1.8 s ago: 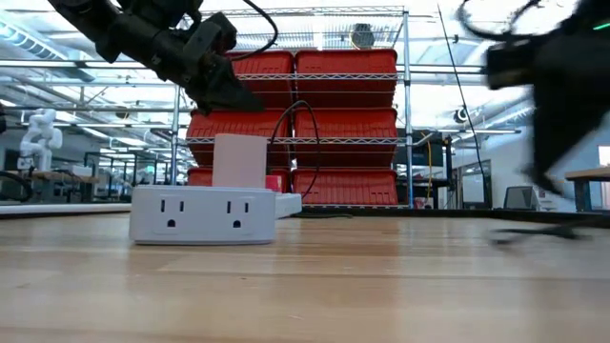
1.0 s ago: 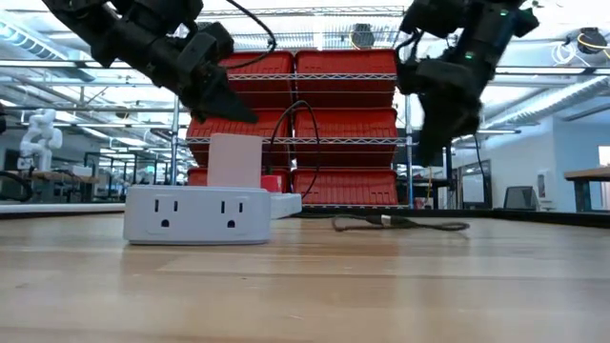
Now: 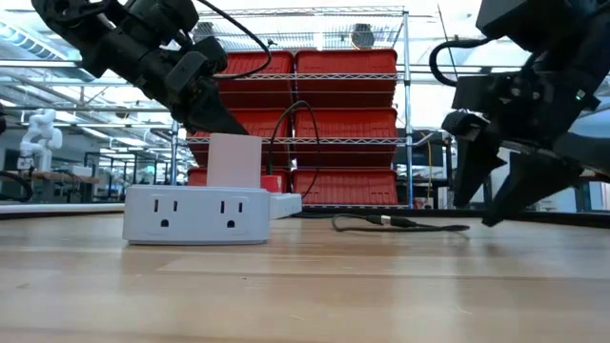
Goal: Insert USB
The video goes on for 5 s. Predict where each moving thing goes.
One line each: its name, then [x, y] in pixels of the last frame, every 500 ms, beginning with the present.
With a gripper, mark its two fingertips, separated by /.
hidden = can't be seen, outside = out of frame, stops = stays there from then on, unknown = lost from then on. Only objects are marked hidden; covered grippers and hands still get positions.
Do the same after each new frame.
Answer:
black USB cable: [399, 224] [392, 223] [376, 210] [345, 140] [318, 91] [297, 78] [295, 78] [295, 76] [295, 76] [276, 93] [251, 113]
robot's left gripper: [246, 136]/[247, 136] [246, 136]/[246, 136] [254, 125]/[254, 124] [264, 100]/[264, 100] [269, 66]/[269, 66] [299, 79]/[299, 78] [312, 72]/[314, 71] [327, 81]/[331, 81] [329, 92]/[329, 92] [316, 64]/[316, 64] [288, 54]/[288, 53]
robot's right gripper: [482, 223]/[457, 207] [462, 238]/[441, 222] [409, 197]/[409, 196] [354, 86]/[354, 86] [335, 48]/[335, 48] [320, 31]/[320, 31] [318, 26]/[318, 26] [316, 20]/[316, 20] [317, 21]/[317, 21] [332, 14]/[333, 17] [369, 49]/[371, 57]

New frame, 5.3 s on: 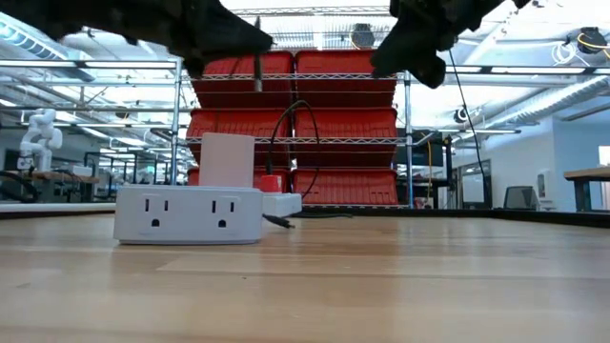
white power strip: [189, 215] [188, 215] [186, 215] [185, 215] [184, 215] [183, 215] [188, 215] [208, 214] [161, 212] stops
pink USB charger block: [227, 160] [226, 160] [224, 160] [223, 160] [222, 161] [222, 161] [226, 162] [243, 163] [196, 164] stops
black USB cable: [234, 124] [220, 130] [207, 137] [200, 139] [198, 140] [196, 142] [194, 144] [210, 143] [210, 153] [219, 142] [241, 132]
robot's left gripper: [271, 40]/[271, 40] [254, 48]/[254, 48] [259, 55]/[259, 54] [254, 76]/[255, 76] [251, 80]/[251, 80] [250, 84]/[251, 84] [240, 98]/[240, 98] [269, 103]/[270, 102] [268, 126]/[269, 126] [272, 85]/[272, 85] [313, 47]/[314, 46]
robot's right gripper: [371, 64]/[372, 74] [374, 59]/[376, 71] [380, 39]/[381, 54] [381, 39]/[382, 53] [381, 39]/[382, 53] [381, 38]/[382, 52] [381, 39]/[382, 53] [382, 38]/[382, 52] [382, 39]/[382, 53] [394, 41]/[393, 55] [427, 33]/[420, 52]

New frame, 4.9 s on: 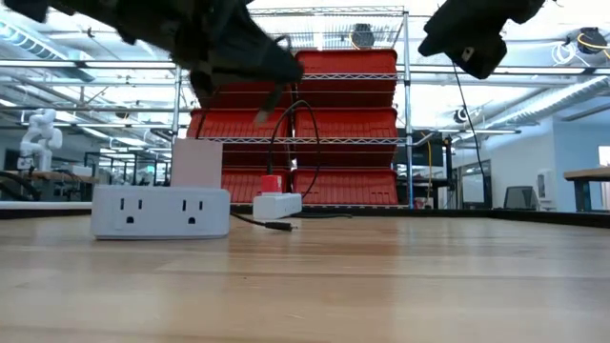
white power strip: [161, 212] [158, 212] [156, 212] [152, 212] [137, 212] [106, 212] [62, 212] [42, 212] stops
pink USB charger block: [196, 164] [194, 164] [192, 164] [189, 163] [175, 163] [146, 161] [101, 159] [80, 158] stops
black USB cable: [234, 131] [269, 136] [304, 141] [333, 129] [386, 128] [379, 121] [375, 115] [376, 115] [401, 116] [427, 117] [437, 98]
robot's left gripper: [299, 68]/[300, 68] outside outside [325, 71]/[324, 62] [311, 86]/[320, 78] [317, 74]/[330, 67] [328, 66]/[342, 57] [347, 66]/[349, 65] [363, 62]/[363, 61] [371, 55]/[371, 55] outside
robot's right gripper: [426, 35]/[422, 53] outside/[344, 1] outside [320, 35]/[320, 35] [355, 66]/[355, 66] [342, 53]/[342, 53] [340, 48]/[340, 48] [340, 45]/[340, 45] [354, 15]/[357, 22] outside [445, 1]/[432, 27]

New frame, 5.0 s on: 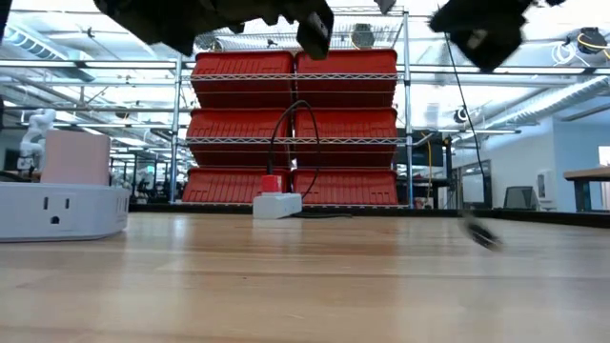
black USB cable: [437, 98] [354, 100] [351, 112] [350, 113] [344, 103] [336, 90] [328, 77] [327, 72] [328, 69] stops
robot's right gripper: [445, 1]/[432, 27] outside/[335, 34] outside/[323, 20] [317, 8]/[316, 9] outside outside outside outside outside outside outside

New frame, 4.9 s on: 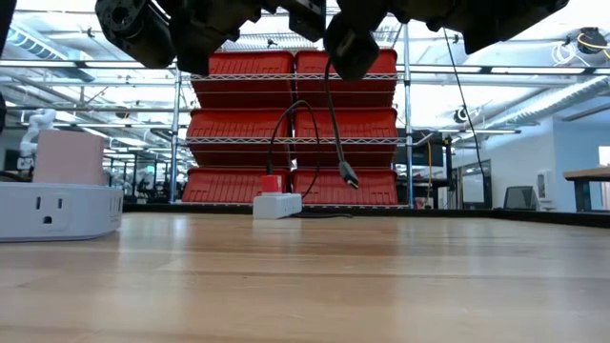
black USB cable: [332, 67] [334, 70] [332, 70] [313, 56] [313, 55] [304, 65] [308, 65] [309, 69] [326, 46] [345, 50] [357, 69]
robot's left gripper: outside outside outside outside outside outside outside outside outside [149, 14]/[148, 12] [123, 114]/[123, 114]
robot's right gripper: outside outside outside outside outside outside outside outside outside outside [342, 23]/[342, 23]

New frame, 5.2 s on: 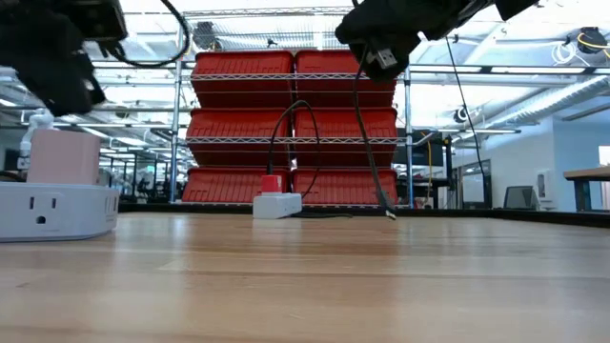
white power strip: [25, 212] [31, 207] [65, 204] [161, 212] [144, 212] [118, 212] [92, 212] [58, 212] [23, 212] stops
pink USB charger block: [64, 157] [63, 153] [88, 150] [195, 164] [183, 162] [157, 160] [132, 159] [98, 158] [63, 156] stops
black USB cable: [361, 76] [361, 93] [351, 98] [307, 74] [283, 98] [288, 100] [293, 103] [295, 105] [299, 102] [318, 89] [337, 75]
robot's left gripper: [87, 110]/[87, 110] outside [14, 207]/[14, 207] [141, 193]/[141, 193] [146, 167]/[146, 167] [212, 95]/[212, 94] [291, 56]/[288, 45] [315, 50]/[307, 37] [320, 39]/[316, 34] [319, 23]/[319, 23] [319, 14]/[318, 14]
robot's right gripper: [345, 29]/[345, 30] [354, 63]/[354, 64] [336, 73]/[336, 73] [303, 6]/[303, 6] [278, 58]/[278, 58] [290, 75]/[289, 75] [296, 68]/[296, 69] [297, 64]/[297, 64] [293, 64]/[293, 64] [296, 66]/[289, 73] [337, 68]/[324, 83]

